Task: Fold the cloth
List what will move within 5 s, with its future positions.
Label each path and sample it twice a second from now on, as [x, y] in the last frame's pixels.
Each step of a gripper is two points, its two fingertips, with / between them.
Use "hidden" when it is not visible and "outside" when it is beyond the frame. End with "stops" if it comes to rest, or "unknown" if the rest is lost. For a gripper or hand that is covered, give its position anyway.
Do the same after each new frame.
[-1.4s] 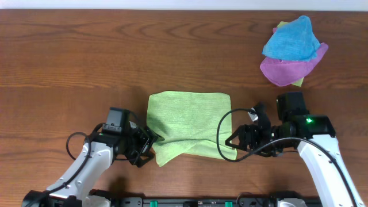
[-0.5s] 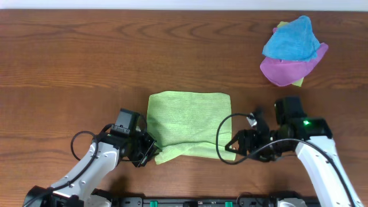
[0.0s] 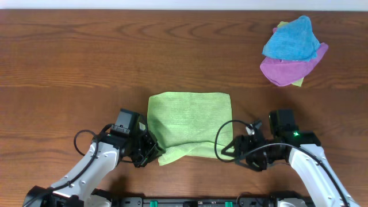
light green cloth: [190, 125] [191, 126] [191, 126] [191, 126] [191, 126] [192, 126] [194, 121] [195, 107] [196, 94] [196, 89] [196, 89]
robot's left gripper: [164, 153]/[164, 152] [163, 158]/[170, 152] [158, 135]/[168, 127] [142, 125]/[155, 114] [145, 112]/[157, 100] [150, 106]/[157, 99] [159, 102]/[159, 102] [157, 72]/[158, 72] [143, 68]/[153, 57] [136, 86]/[152, 74] [133, 96]/[150, 86]
robot's right gripper: [222, 151]/[234, 160] [221, 119]/[231, 124] [223, 114]/[235, 117] [227, 107]/[238, 108] [222, 100]/[233, 101] [213, 103]/[224, 103] [219, 99]/[219, 99] [218, 63]/[223, 64] [209, 74]/[224, 74] [196, 108]/[212, 106] [185, 123]/[197, 122]

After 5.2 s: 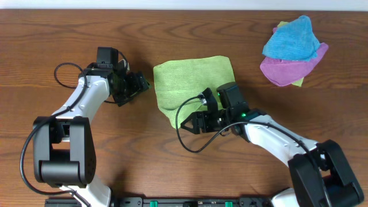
light green cloth: [196, 89] [196, 89] [196, 89] [196, 89] [196, 89] [196, 89] [195, 90] [190, 102] [187, 108] stops
robot's right gripper: [181, 125]/[194, 124] [180, 121]/[192, 121] [173, 125]/[185, 125] [175, 123]/[187, 123] [175, 120]/[187, 120] [176, 118]/[182, 118] [171, 122]/[171, 122] [158, 136]/[163, 137] [162, 146]/[170, 146] [158, 165]/[168, 162] [156, 161]/[166, 157]

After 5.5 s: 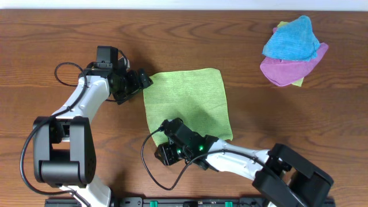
light green cloth: [187, 108] [187, 107] [186, 105] [185, 105] [182, 107] [179, 109] [177, 112] [173, 115] [170, 119] [170, 120] [174, 121]
robot's left gripper: [133, 94]/[152, 82] [133, 94]/[152, 82] [133, 94]/[152, 82] [133, 94]/[152, 82] [133, 94]/[152, 82] [133, 92]/[152, 80] [133, 91]/[152, 79] [133, 90]/[152, 78] [133, 88]/[152, 77] [132, 83]/[152, 73] [132, 83]/[151, 73]
robot's right gripper: [155, 154]/[164, 151] [154, 148]/[162, 145] [154, 143]/[162, 140] [153, 139]/[153, 139] [143, 138]/[144, 138] [142, 141]/[146, 141] [131, 145]/[135, 145] [126, 144]/[133, 146] [124, 157]/[134, 160] [126, 164]/[137, 162] [140, 169]/[154, 164]

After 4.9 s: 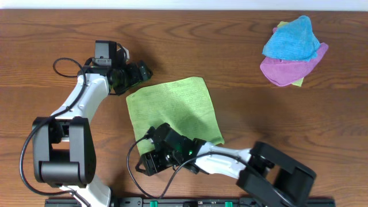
light green cloth: [174, 121] [176, 122] [179, 122] [181, 123] [180, 126] stops
robot's left gripper: [132, 83]/[151, 73] [132, 83]/[151, 73] [132, 83]/[151, 73] [132, 84]/[151, 73] [132, 82]/[151, 72] [123, 78]/[142, 67] [125, 94]/[141, 82] [127, 107]/[143, 93] [127, 130]/[142, 113] [145, 151]/[157, 129] [154, 165]/[166, 145]
robot's right gripper: [137, 168]/[150, 163] [153, 171]/[168, 164] [165, 171]/[180, 163] [176, 161]/[191, 151] [162, 172]/[178, 163] [143, 166]/[159, 158] [190, 140]/[206, 137] [214, 145]/[232, 146] [226, 132]/[243, 137] [228, 130]/[244, 135] [227, 129]/[242, 134]

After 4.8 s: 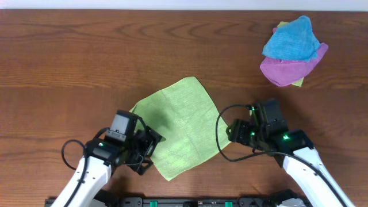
light green cloth: [180, 127] [180, 127] [180, 127] [180, 127] [179, 125] [177, 119] [170, 109] [166, 104] stops
robot's left gripper: [153, 162]/[165, 140] [152, 150]/[162, 129] [146, 130]/[151, 107] [136, 127]/[138, 106] [136, 125]/[137, 107] [136, 110]/[135, 94] [131, 80]/[132, 62] [114, 75]/[120, 53] [104, 109]/[116, 86] [110, 126]/[125, 106] [123, 124]/[131, 113]
robot's right gripper: [227, 130]/[243, 135] [225, 129]/[240, 134] [223, 130]/[239, 135] [223, 131]/[238, 135] [222, 131]/[237, 135] [221, 131]/[236, 136] [219, 124]/[233, 128] [214, 124]/[229, 130] [204, 136]/[215, 143] [203, 131]/[213, 140] [203, 131]/[212, 140]

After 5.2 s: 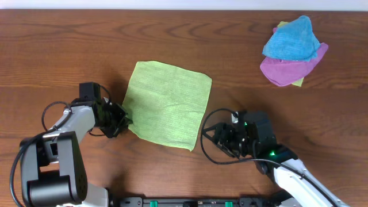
light green cloth: [167, 105] [168, 106] [168, 108] [167, 110] [167, 113] [168, 111] [170, 105] [170, 99] stops
robot's left gripper: [131, 122]/[131, 122] [134, 126]/[134, 125] [135, 130]/[135, 130] [137, 134]/[137, 133] [138, 147]/[138, 147] [137, 139]/[138, 138] [135, 106]/[135, 106] [139, 95]/[139, 95] [143, 88]/[143, 88] [137, 90]/[145, 79] [133, 80]/[144, 65]
robot's right gripper: [203, 132]/[212, 141] [196, 135]/[207, 143] [189, 136]/[198, 143] [194, 141]/[194, 141] [202, 145]/[202, 145] [205, 135]/[205, 135] [204, 114]/[204, 114] [205, 94]/[205, 94] [206, 92]/[206, 92] [206, 87]/[213, 88] [209, 83]/[216, 84]

